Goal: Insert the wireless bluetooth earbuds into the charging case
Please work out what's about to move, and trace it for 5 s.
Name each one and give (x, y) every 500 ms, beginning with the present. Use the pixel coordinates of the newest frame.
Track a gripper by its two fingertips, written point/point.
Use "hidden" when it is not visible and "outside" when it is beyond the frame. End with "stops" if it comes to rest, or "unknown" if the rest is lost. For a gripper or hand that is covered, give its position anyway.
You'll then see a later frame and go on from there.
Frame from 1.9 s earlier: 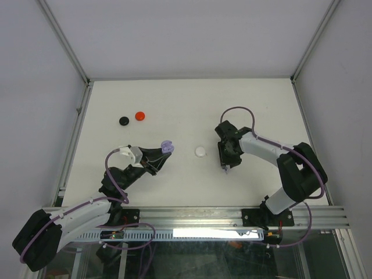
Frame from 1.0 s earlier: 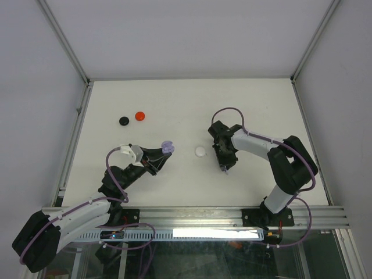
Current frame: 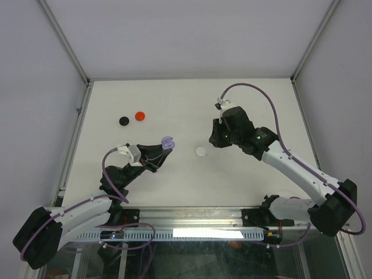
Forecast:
purple charging case: (168, 142) (171, 141) (172, 142) (173, 143) (172, 142) (173, 142) (174, 146) (177, 149) (177, 151) (181, 152) (187, 154)
purple earbud: hidden (195, 136) (181, 140) (174, 142) (173, 143) (173, 143) hidden hidden hidden hidden hidden
robot's left gripper: (168, 144)/(171, 148) (172, 142)/(174, 146) (174, 144)/(176, 148) (174, 144)/(176, 149) (173, 143)/(176, 148) (173, 142)/(176, 146) (175, 147)/(177, 151) (179, 152)/(180, 157) (179, 150)/(180, 154) (179, 154)/(181, 156) (187, 157)/(189, 157)
robot's right gripper: (211, 140)/(213, 139) (194, 131)/(196, 130) (178, 137)/(179, 135) (173, 140)/(175, 138) (172, 140)/(174, 139) (174, 142)/(179, 138) (173, 145)/(182, 135) (171, 156)/(178, 145) (174, 157)/(179, 146) (186, 147)/(197, 137) (200, 148)/(214, 140)

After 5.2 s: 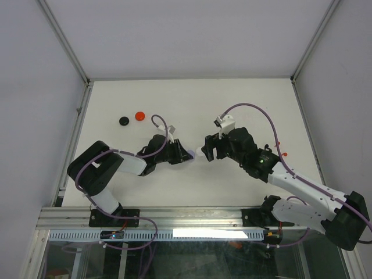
red charging case: (140, 116) (140, 116) (140, 116) hidden (140, 116) (140, 116) (140, 116) (151, 126) (163, 136) (174, 140) (184, 147)
robot's left gripper: (189, 158)/(192, 157) (182, 156)/(194, 152) (154, 145)/(172, 139) (129, 122)/(148, 119) (130, 116)/(145, 117) (134, 117)/(147, 118) (137, 116)/(146, 118) (140, 121)/(149, 122) (159, 133)/(168, 134) (171, 141)/(179, 145) (185, 147)/(193, 154)
robot's right gripper: (203, 148)/(217, 141) (203, 147)/(218, 140) (204, 147)/(219, 140) (205, 147)/(220, 139) (205, 148)/(220, 140) (205, 148)/(220, 141) (205, 149)/(220, 141) (204, 150)/(220, 142) (202, 147)/(217, 141) (199, 145)/(213, 140) (192, 143)/(202, 139)

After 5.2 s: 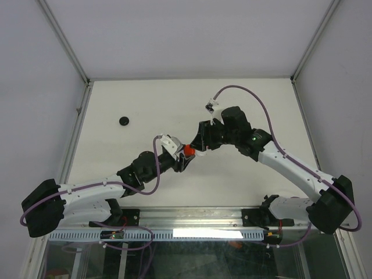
red charging case: (189, 151) (189, 150) (190, 149) (194, 148) (196, 151) (195, 156) (194, 158) (193, 162) stops
robot's left gripper: (187, 147)/(194, 155) (188, 147)/(195, 155) (186, 145)/(196, 156) (179, 147)/(190, 160) (182, 148)/(188, 162) (190, 153)/(192, 165) (193, 158)/(193, 165) (193, 161)/(193, 167) stops
robot's right gripper: (190, 145)/(198, 143) (189, 150)/(193, 149) (190, 149)/(193, 148) (195, 147)/(197, 145) (198, 150)/(199, 147) (197, 156)/(197, 153) (196, 158)/(196, 155) (196, 162)/(196, 159) stops

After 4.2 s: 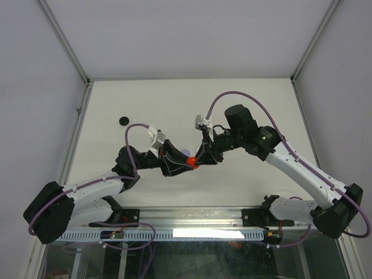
red charging case: (193, 163) (193, 163) (193, 162) (192, 162) (194, 162) (186, 156) (178, 150) (170, 144) stops
robot's left gripper: (194, 161)/(194, 167) (194, 161)/(194, 167) (194, 163)/(194, 166) (194, 162)/(194, 167) (194, 163)/(195, 168) (190, 162)/(191, 166) (174, 149)/(177, 152) (169, 147)/(172, 150) (170, 148)/(173, 151) stops
robot's right gripper: (194, 163)/(195, 159) (195, 163)/(195, 159) (195, 162)/(195, 159) (195, 164)/(196, 153) (196, 157)/(199, 146) (196, 151)/(202, 139) (222, 143)/(235, 140) (255, 140)/(269, 145) (276, 138)/(285, 144) (277, 142)/(282, 145) (276, 141)/(281, 143)

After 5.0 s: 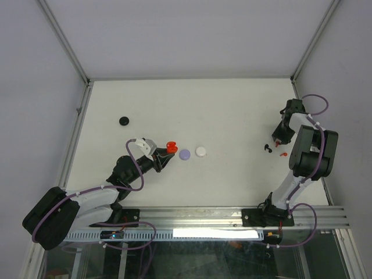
red charging case: (171, 147) (172, 147) (172, 147) (171, 147) (171, 146) (174, 142) (178, 143) stops
red earbud: (277, 144) (277, 144) (275, 143) (265, 138) (255, 132) hidden (191, 131) (181, 140) (176, 144) stops
robot's left gripper: (171, 150)/(174, 153) (171, 150)/(174, 153) (172, 151)/(174, 154) (170, 151)/(173, 154) (171, 149)/(174, 153) (174, 144)/(176, 148) (178, 145)/(180, 149) stops
robot's right gripper: (276, 141)/(281, 143) (276, 142)/(280, 144) (276, 142)/(278, 143) (267, 135)/(269, 135) (242, 127)/(244, 127) (213, 123)/(215, 123) (192, 131)/(193, 130) (177, 141)/(178, 139) (175, 143)/(176, 142) stops

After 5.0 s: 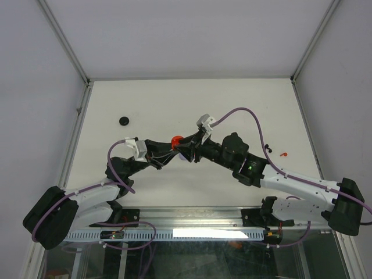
red charging case: (177, 142) (175, 144) (172, 145) (170, 146) stops
red earbud: (176, 144) (174, 145) (171, 147) (169, 148) stops
red earbud: (284, 155) hidden hidden hidden (284, 155) (284, 155) (283, 154) (283, 154) (275, 155) (251, 158) (239, 160)
robot's left gripper: (179, 144)/(180, 149) (175, 146)/(177, 150) (172, 147)/(174, 151) (169, 147)/(172, 151) stops
robot's right gripper: (174, 146)/(178, 140) (182, 141)/(194, 132) (223, 128)/(240, 126) (258, 130)/(275, 137) (284, 142)/(297, 151) (285, 151)/(292, 156) (284, 152)/(289, 155) (284, 152)/(288, 154) (279, 153)/(281, 155) (252, 155)/(254, 156) (234, 158)/(238, 159)

